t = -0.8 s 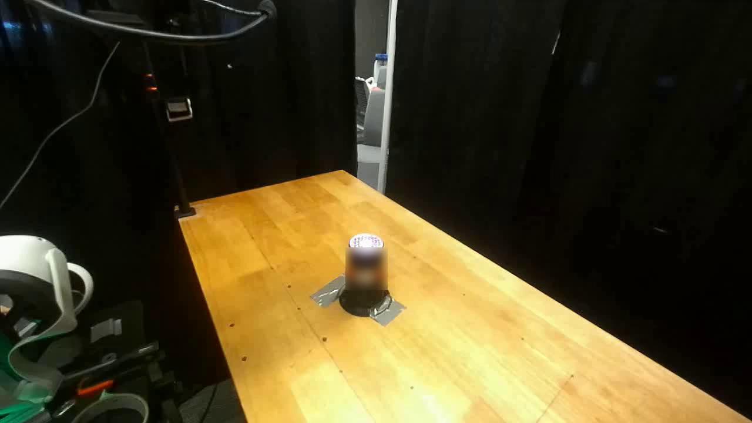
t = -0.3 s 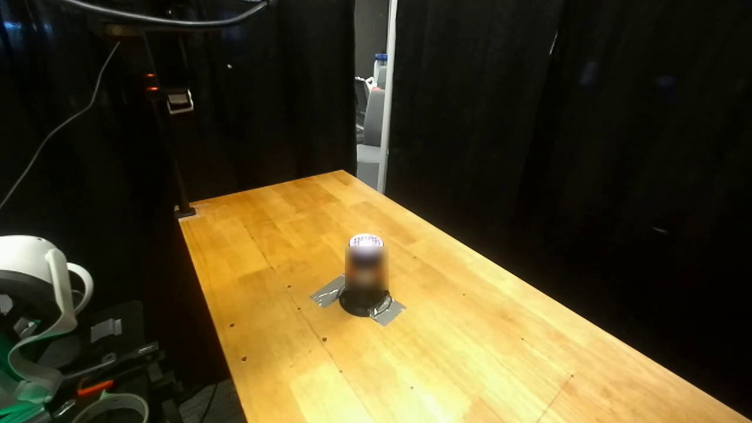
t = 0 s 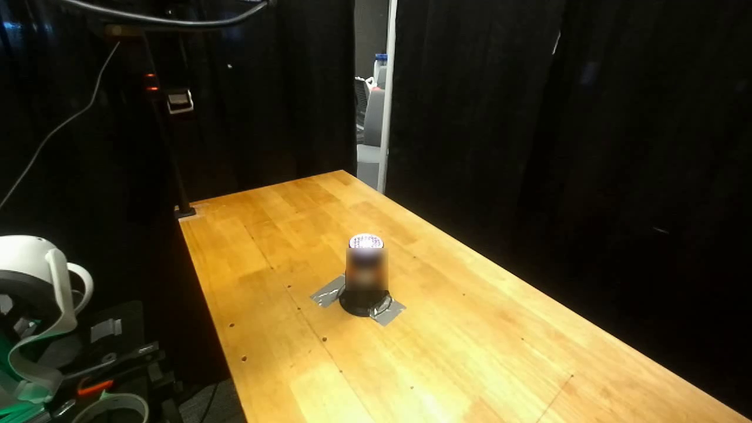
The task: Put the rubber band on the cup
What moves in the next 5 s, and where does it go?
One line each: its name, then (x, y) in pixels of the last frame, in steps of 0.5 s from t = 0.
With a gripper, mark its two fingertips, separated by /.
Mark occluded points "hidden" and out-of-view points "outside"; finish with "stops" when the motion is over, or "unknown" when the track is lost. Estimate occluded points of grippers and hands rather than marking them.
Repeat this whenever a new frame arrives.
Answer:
thin rubber band: (180, 108) (198, 98) (279, 105) (353, 150) (372, 190) (376, 227) (373, 240) (366, 242) (359, 244) (352, 248) (346, 252)
gripper: (184, 122)/(180, 96) (197, 119)/(189, 95) (288, 116)/(268, 105) (368, 159)/(345, 144) (390, 215)/(368, 195) (384, 248)/(365, 226) (381, 260)/(363, 237) (369, 260)/(352, 237) (361, 264)/(345, 240) (354, 272)/(340, 246) (341, 279)/(334, 260)

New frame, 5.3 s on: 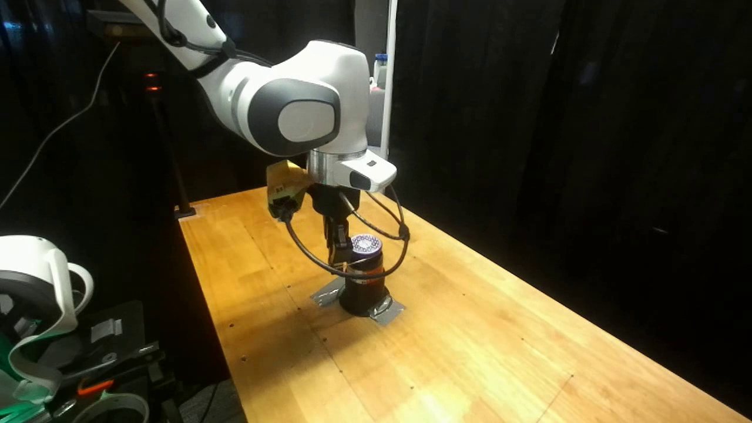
thin rubber band: (342, 255) (348, 252) (344, 250) (345, 250) (346, 249) (348, 249) (352, 250) (355, 250) (359, 252) (362, 256) (365, 259)
gripper: (334, 275)/(331, 267) (336, 262)/(335, 258) (328, 253)/(327, 250) (325, 254)/(324, 251) (324, 246)/(323, 243) (329, 256)/(328, 254) (342, 263)/(340, 261) (347, 246)/(346, 243) (347, 233)/(346, 231) (326, 230)/(321, 220) (310, 206)/(299, 185)

